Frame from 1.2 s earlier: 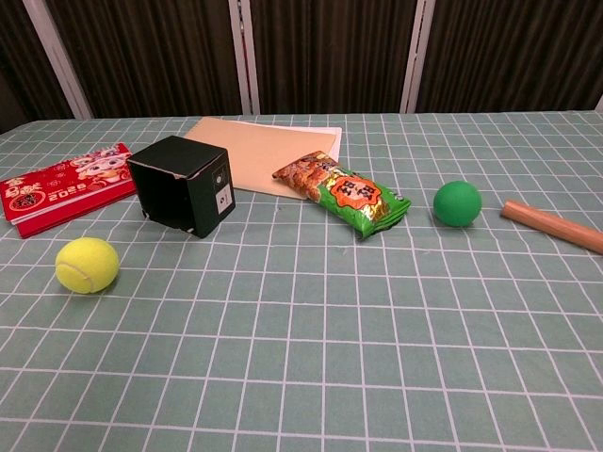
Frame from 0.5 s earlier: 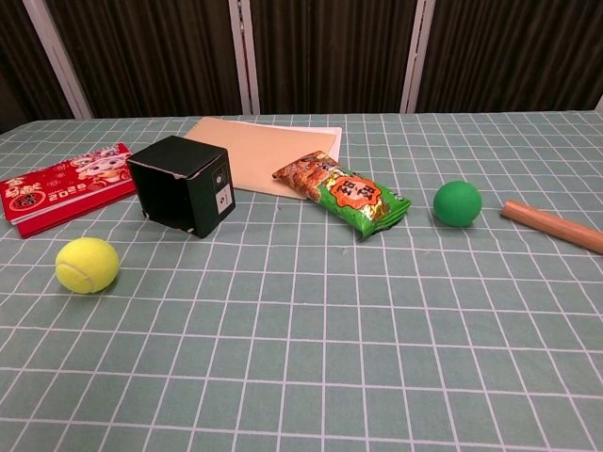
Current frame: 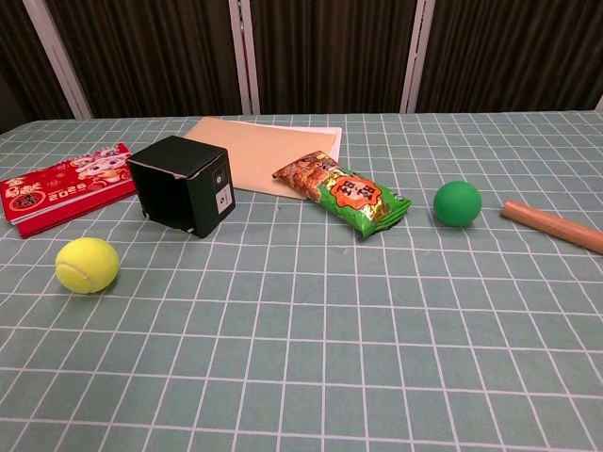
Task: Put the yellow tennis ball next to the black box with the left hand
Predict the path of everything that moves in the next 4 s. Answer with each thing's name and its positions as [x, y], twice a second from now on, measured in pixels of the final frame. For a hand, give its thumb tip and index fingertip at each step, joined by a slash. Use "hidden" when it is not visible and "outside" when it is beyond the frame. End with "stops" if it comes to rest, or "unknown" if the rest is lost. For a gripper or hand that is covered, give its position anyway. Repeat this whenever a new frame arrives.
yellow tennis ball: [87, 266] [89, 264] [103, 253] [135, 234] [164, 217] [177, 202] [182, 193] stops
left robot hand: outside [15, 325]/[23, 316] [51, 312]/[57, 305] [89, 295]/[94, 287] [116, 281]/[130, 269] [131, 271]/[167, 238] [133, 264]/[185, 214] [93, 273]/[156, 203] [47, 288]/[122, 194]

